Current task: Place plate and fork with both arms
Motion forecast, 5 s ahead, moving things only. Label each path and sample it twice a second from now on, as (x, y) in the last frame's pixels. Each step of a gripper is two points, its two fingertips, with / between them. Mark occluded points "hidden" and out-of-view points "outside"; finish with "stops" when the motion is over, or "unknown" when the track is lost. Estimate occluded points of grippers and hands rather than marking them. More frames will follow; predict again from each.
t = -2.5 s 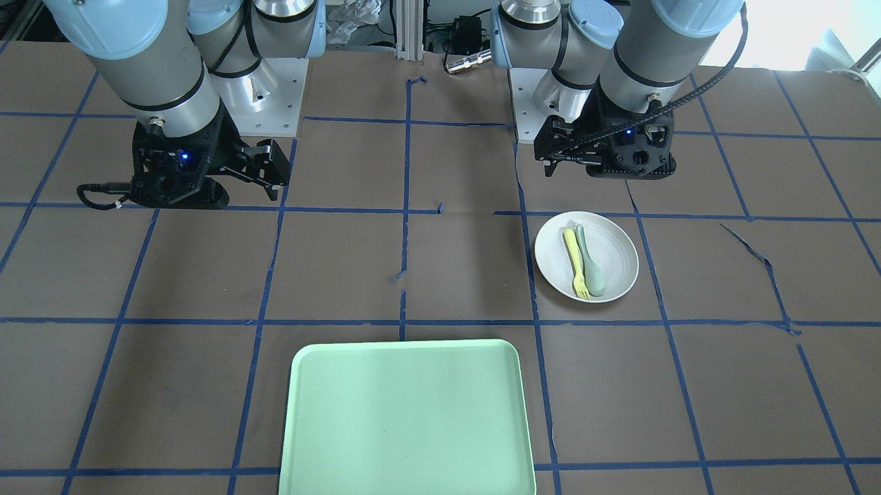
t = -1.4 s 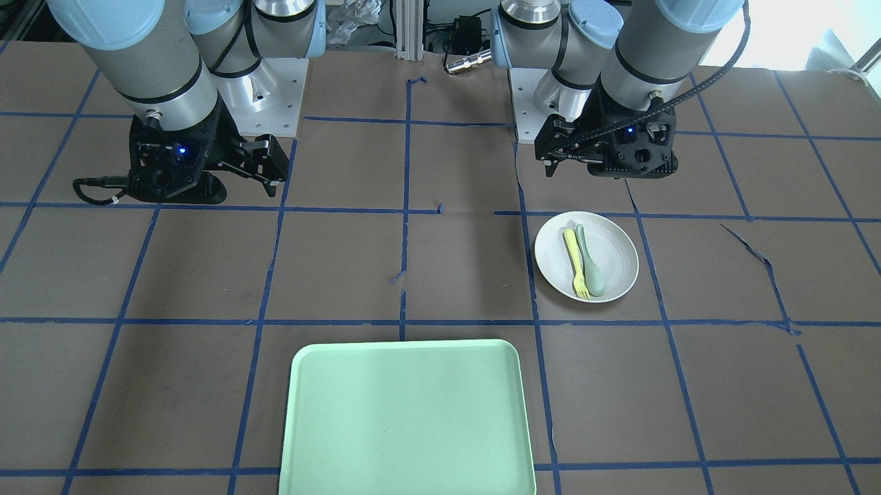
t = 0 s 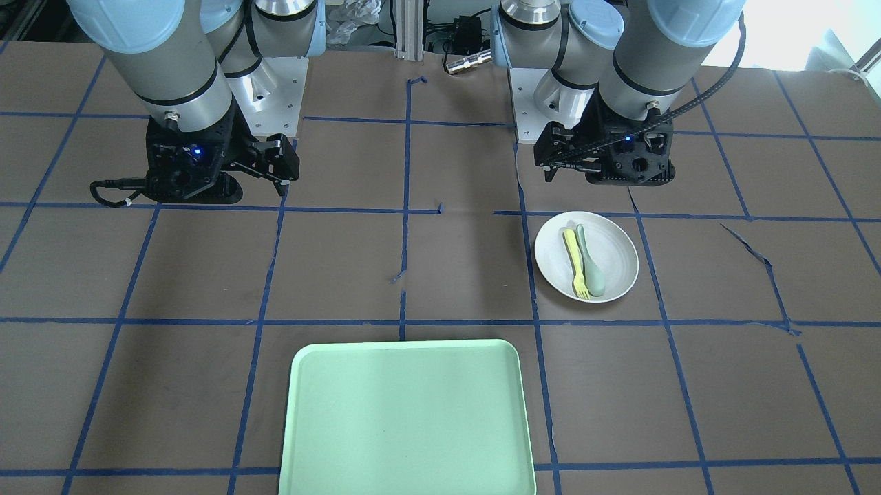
white round plate: (586, 257) (586, 257) (586, 257) (586, 257) (586, 257) (586, 257) (586, 257) (586, 257) (586, 258) (586, 262) (584, 275)
yellow plastic fork: (575, 263) (575, 263) (575, 263) (575, 263) (575, 263) (575, 263) (575, 263) (575, 263) (575, 263) (575, 268) (572, 282)
pale green spoon: (589, 263) (589, 263) (589, 263) (589, 263) (589, 263) (589, 263) (589, 263) (589, 263) (589, 263) (589, 267) (586, 280)
robot's left gripper: (610, 179)/(550, 178) (621, 184)/(561, 185) (638, 195)/(581, 199) (659, 205)/(605, 207) (679, 232)/(632, 229) (661, 246)/(626, 238) (645, 255)/(617, 247) (639, 261)/(615, 254) (627, 261)/(622, 260) (631, 265)/(628, 263) (637, 263)/(635, 262)

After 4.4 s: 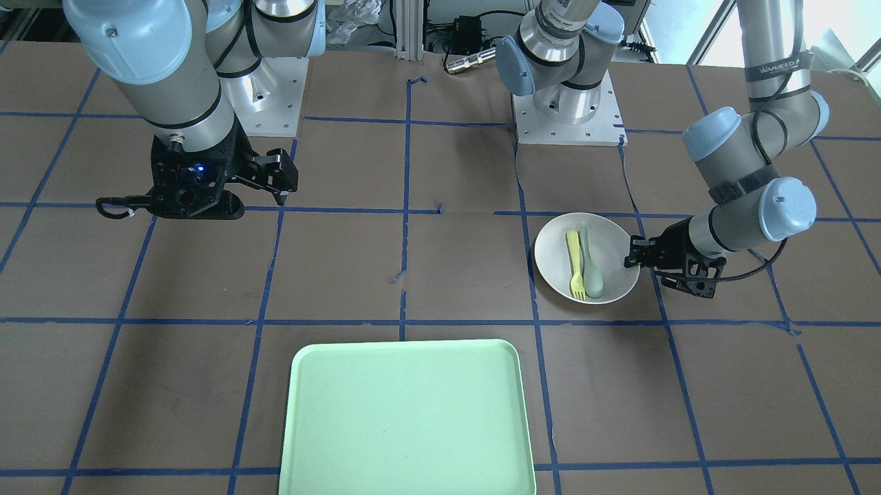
white round plate: (586, 258) (584, 272) (582, 285) (541, 320) (466, 373) (416, 408) (410, 412) (404, 416) stops
yellow plastic fork: (575, 264) (573, 279) (570, 293) (528, 328) (454, 381) (404, 416) (398, 419) (392, 422) stops
pale green spoon: (589, 264) (587, 277) (585, 290) (544, 324) (471, 376) (422, 411) (416, 414) (410, 417) stops
robot's left gripper: (630, 264)/(625, 262) (636, 263)/(634, 262) (639, 272)/(637, 271) (589, 315)/(587, 315) (508, 379)/(506, 379) (468, 410)/(465, 409) (461, 417)/(458, 416) (471, 420)/(441, 411) (537, 395)/(484, 385) (598, 311)/(541, 305) (625, 269)/(568, 263)
robot's right gripper: (280, 200)/(214, 199) (279, 200)/(212, 199) (275, 201)/(208, 199) (273, 201)/(206, 200) (274, 202)/(208, 201) (276, 205)/(210, 203) (276, 205)/(210, 204) (271, 210)/(204, 209) (264, 252)/(196, 251) (303, 303)/(237, 307) (347, 361)/(291, 367)

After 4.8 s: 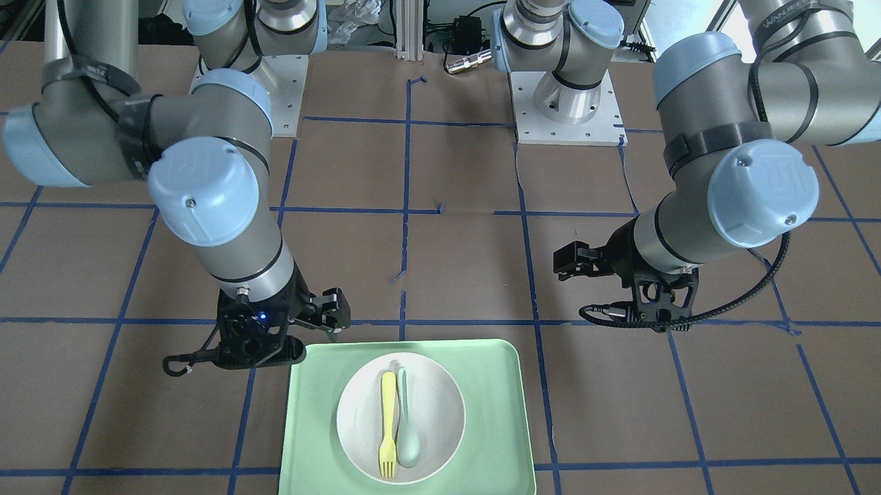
yellow plastic fork: (388, 424) (388, 424) (388, 424) (388, 424) (388, 424) (388, 424) (387, 423) (382, 422) (378, 421) (359, 421) (300, 420)
robot's left gripper: (620, 281)/(562, 275) (627, 262)/(570, 256) (622, 257)/(565, 251) stops
robot's right gripper: (333, 337)/(271, 343) (358, 388)/(316, 394) (373, 399)/(337, 403) (393, 417)/(359, 419) (393, 422)/(363, 424) (392, 419)/(365, 420) (394, 418)/(367, 420) (392, 418)/(369, 419) (383, 419)/(378, 419) (377, 409)/(371, 409) (315, 410)/(309, 411)

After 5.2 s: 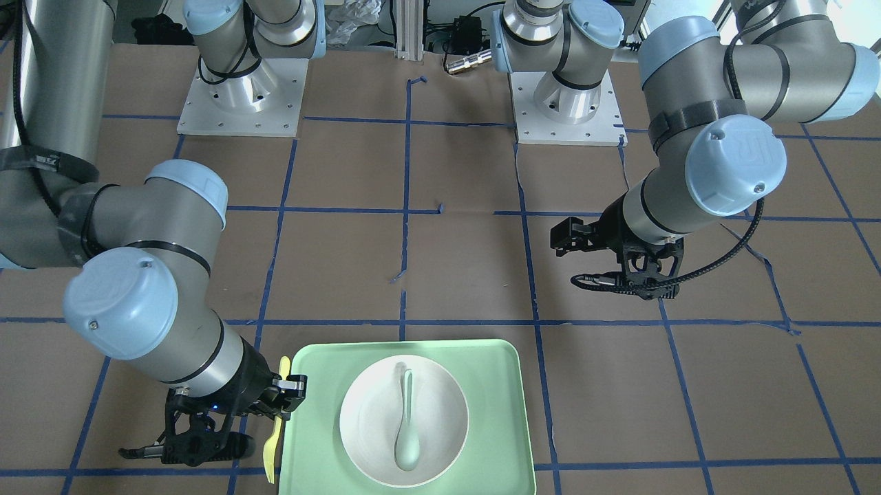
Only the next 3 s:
yellow plastic fork: (277, 419) (286, 426) (296, 433) (306, 440) stops
robot's left gripper: (615, 256)/(560, 251) (610, 255)/(555, 250) (608, 253)/(553, 248) (609, 253)/(554, 248) (617, 256)/(561, 254) (630, 243)/(570, 244) (637, 221)/(575, 220)
robot's right gripper: (291, 413)/(285, 414) (319, 425)/(314, 425) (324, 432)/(319, 433) (321, 418)/(273, 423) (258, 331)/(190, 335) (245, 214)/(170, 218) (274, 187)/(200, 192)

